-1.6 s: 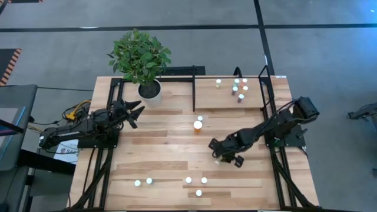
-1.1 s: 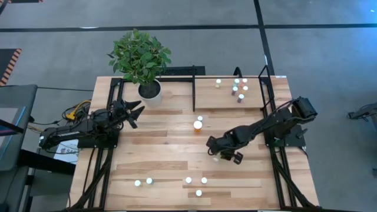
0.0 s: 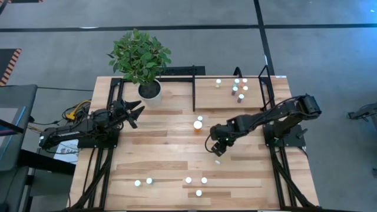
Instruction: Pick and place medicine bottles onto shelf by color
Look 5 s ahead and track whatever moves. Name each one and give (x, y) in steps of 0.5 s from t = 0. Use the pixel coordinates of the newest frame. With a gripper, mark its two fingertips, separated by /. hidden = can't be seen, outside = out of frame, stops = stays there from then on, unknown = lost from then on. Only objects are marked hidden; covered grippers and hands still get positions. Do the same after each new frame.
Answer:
robot's right gripper: (217, 151)/(223, 145) (220, 150)/(218, 141) (226, 163)/(219, 155) (222, 164)/(214, 157) (219, 165)/(213, 157) (215, 160)/(211, 154) (203, 155)/(202, 150) (213, 155)/(212, 147) (215, 159)/(213, 149) (214, 158)/(212, 147) (212, 155)/(211, 148)

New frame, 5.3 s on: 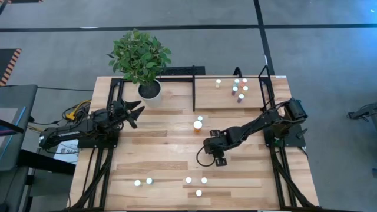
small yellow bottle with white cap: hidden (198, 148) (196, 147) (207, 141) (209, 141) (211, 140) (212, 140) (207, 139) (202, 139) (198, 138) (198, 138)
robot's right gripper: (210, 154)/(209, 149) (194, 152)/(193, 146) (193, 151)/(193, 147) (207, 144)/(207, 140) (212, 143)/(212, 139) (212, 142)/(213, 138) (211, 141)/(212, 137) (203, 140)/(204, 136) (197, 140)/(199, 136) stops

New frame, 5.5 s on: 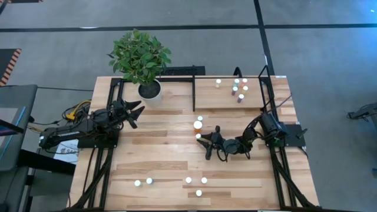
robot's right gripper: (196, 140)/(198, 135) (196, 140)/(198, 135) (195, 140)/(198, 135) (194, 140)/(197, 135) (191, 141)/(195, 137) (188, 142)/(192, 139) (189, 138)/(193, 134) (189, 135)/(193, 131) (188, 134)/(192, 130) (189, 134)/(194, 131) (189, 136)/(193, 133)

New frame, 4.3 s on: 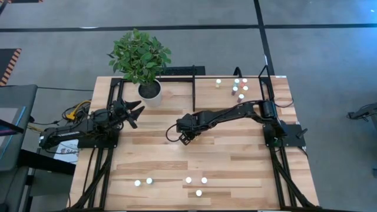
small yellow bottle with white cap: (194, 136) hidden hidden hidden hidden hidden hidden hidden (223, 112) (223, 104) (223, 99)
robot's right gripper: (189, 134)/(193, 130) (188, 134)/(193, 131) (188, 137)/(192, 134) (188, 141)/(192, 138) (188, 142)/(191, 139) (184, 141)/(187, 138) (191, 135)/(195, 132) (210, 119)/(214, 118) (220, 110)/(224, 110) (220, 101)/(224, 101) (218, 95)/(222, 95)

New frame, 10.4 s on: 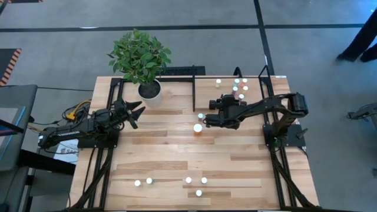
robot's right gripper: (221, 93)/(230, 93) (221, 100)/(229, 102) (222, 99)/(229, 101) (219, 97)/(227, 99) (224, 95)/(231, 98) (222, 95)/(230, 98) (222, 94)/(229, 97) (220, 97)/(228, 99) (221, 96)/(226, 98) (219, 94)/(224, 95) (218, 86)/(222, 86)

